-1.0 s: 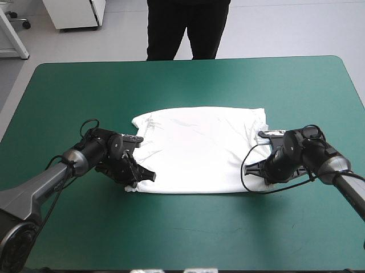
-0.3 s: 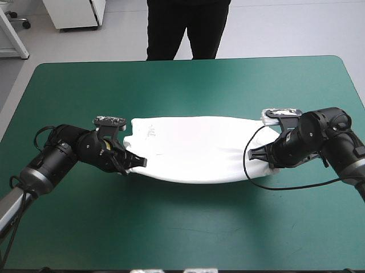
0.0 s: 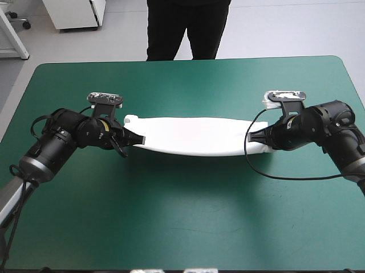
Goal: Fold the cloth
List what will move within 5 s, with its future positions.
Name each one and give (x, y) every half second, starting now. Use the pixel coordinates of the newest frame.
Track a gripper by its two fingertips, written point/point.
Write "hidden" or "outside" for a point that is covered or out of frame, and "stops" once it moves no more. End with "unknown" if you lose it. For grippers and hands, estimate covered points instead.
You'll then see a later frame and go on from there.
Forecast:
white cloth: (198, 136) (201, 133) (201, 133) (201, 133) (201, 133) (201, 133) (201, 133) (201, 132) (199, 132) (197, 130) (197, 127)
left gripper: (127, 143)/(130, 143) (137, 125)/(140, 126) (142, 126)/(146, 127) (130, 123)/(141, 123) (147, 121)/(153, 120) (179, 134)/(183, 134) (191, 139)/(194, 139) (192, 139)/(195, 139) (192, 139)/(195, 139) (192, 139)/(195, 139) (189, 138)/(192, 138)
right gripper: (270, 147)/(274, 147) (262, 122)/(266, 122) (258, 125)/(264, 125) (290, 117)/(306, 117) (307, 113)/(320, 111) (294, 118)/(302, 108) (277, 127)/(283, 114) (261, 137)/(266, 122) (255, 136)/(258, 120) (251, 126)/(255, 112) (251, 114)/(256, 101)

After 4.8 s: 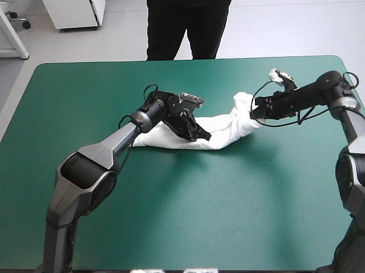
white cloth: (196, 127) (198, 126) (197, 125) (183, 128) (170, 133) (169, 135) (169, 135) (193, 138) (243, 146) (293, 154) (319, 158)
left gripper: (192, 139)/(195, 139) (186, 137)/(189, 137) (174, 125)/(178, 125) (132, 84)/(137, 84) (95, 61)/(102, 61) (83, 57)/(90, 57) (69, 54)/(90, 60) (70, 53)/(103, 65) (68, 53)/(102, 65) stops
right gripper: (251, 116)/(255, 103) (252, 112)/(256, 100) (250, 109)/(255, 97) (205, 115)/(210, 106) (157, 124)/(163, 118) (186, 111)/(197, 106) (207, 115)/(215, 107) (220, 140)/(223, 129) (273, 154)/(276, 145) (326, 168)/(329, 162) (354, 176)/(356, 170)

